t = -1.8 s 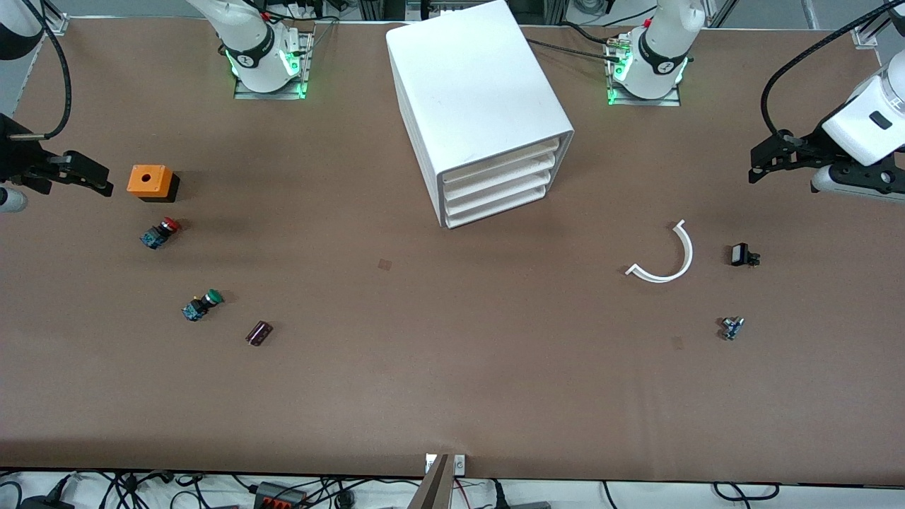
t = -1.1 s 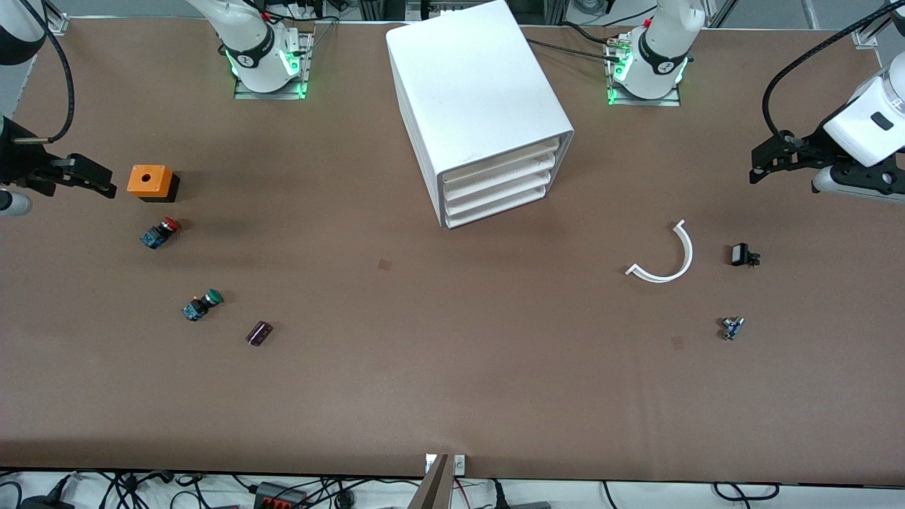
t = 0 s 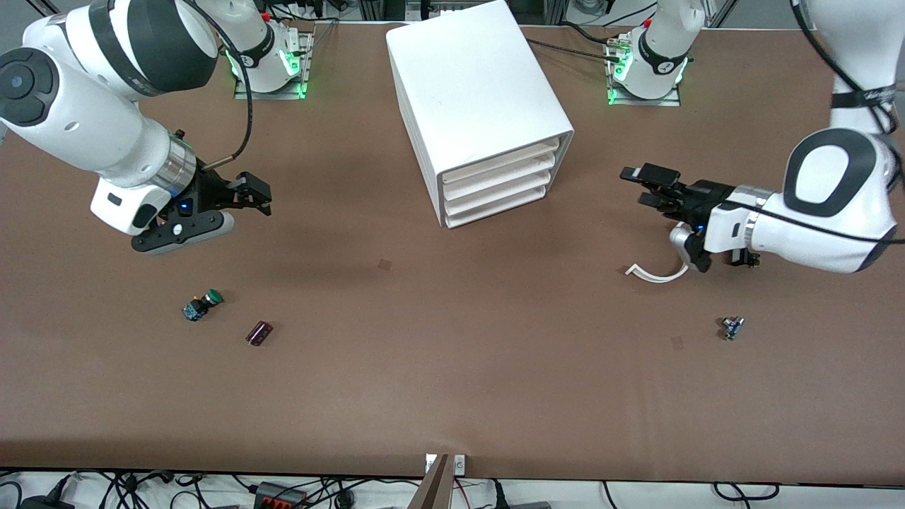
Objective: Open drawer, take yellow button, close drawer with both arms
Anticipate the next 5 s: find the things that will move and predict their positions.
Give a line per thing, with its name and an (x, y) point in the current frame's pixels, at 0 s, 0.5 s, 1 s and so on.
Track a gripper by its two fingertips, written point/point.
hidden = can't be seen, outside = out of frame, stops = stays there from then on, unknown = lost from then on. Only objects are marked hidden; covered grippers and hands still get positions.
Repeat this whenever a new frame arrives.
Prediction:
white top drawer: (482, 103) (482, 103) (482, 103) (482, 103) (482, 103) (482, 103) (490, 125) (495, 138) stops
robot's left gripper: (621, 173)/(636, 196) (581, 162)/(579, 189) (546, 147)/(543, 166) (533, 149)/(532, 167) (518, 147)/(516, 160) (516, 152)/(516, 156) (527, 173)/(526, 176) (537, 191)/(536, 194) (561, 204)/(562, 219) (616, 218)/(637, 233) (677, 231)/(719, 235)
robot's right gripper: (217, 227)/(266, 212) (228, 239)/(276, 224) (230, 239)/(277, 224) (237, 238)/(284, 222) (259, 237)/(306, 221) (287, 237)/(335, 220) (321, 243)/(368, 227) (382, 237)/(431, 226) (433, 215)/(482, 203) (475, 201)/(520, 190) (482, 196)/(525, 185)

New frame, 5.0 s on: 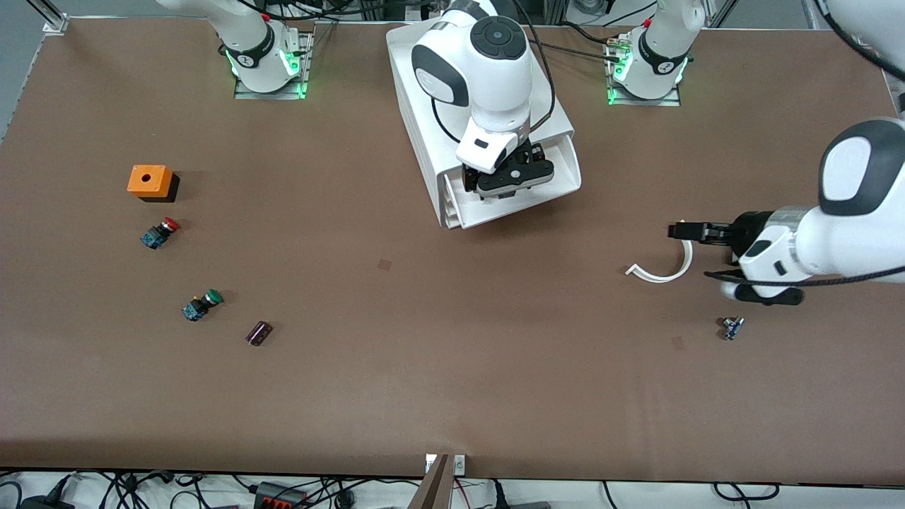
white top drawer: (496, 141) (496, 141) (496, 141) (496, 141) (496, 141) (496, 141) (496, 141) (496, 141) (495, 138) (492, 129) (486, 115)
yellow push button: hidden hidden hidden hidden hidden (322, 255) (274, 267) (280, 273) (293, 275) stops
robot's left gripper: (673, 231)/(714, 235) (730, 228)/(783, 230) (748, 236)/(803, 236) (747, 236)/(801, 236) (731, 252)/(784, 249) (616, 269)/(661, 259) (547, 243)/(591, 232) (522, 234)/(563, 224) (511, 216)/(552, 207) (501, 203)/(541, 193) (492, 191)/(532, 181)
robot's right gripper: (482, 196)/(525, 186) (484, 193)/(521, 184) (495, 191)/(514, 186) (499, 197)/(519, 192) (411, 248)/(433, 247) (322, 268)/(343, 266) (257, 280)/(275, 277) (275, 286)/(292, 283) (288, 286)/(304, 283) (284, 292)/(310, 287) (237, 292)/(281, 285)

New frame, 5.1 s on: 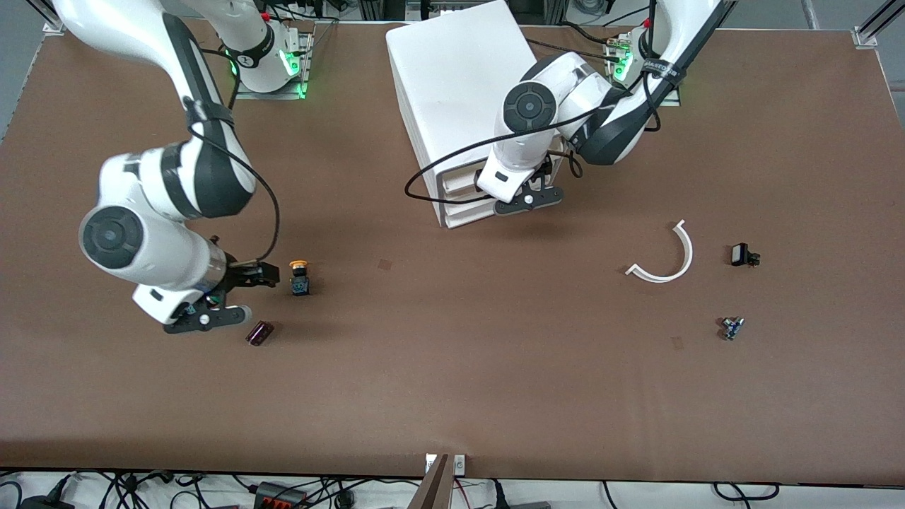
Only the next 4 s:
robot's left gripper: (490, 188)/(530, 179) (489, 182)/(529, 172) (498, 194)/(539, 185) (590, 237)/(636, 230) (719, 239)/(770, 243) (770, 215)/(830, 222) (762, 188)/(821, 194) (757, 187)/(815, 195) (753, 186)/(812, 195)
robot's right gripper: (224, 289)/(270, 283) (165, 274)/(216, 271) (110, 267)/(163, 269) (45, 244)/(100, 249) (22, 220)/(81, 224) (36, 197)/(93, 200) (35, 185)/(92, 188) stops

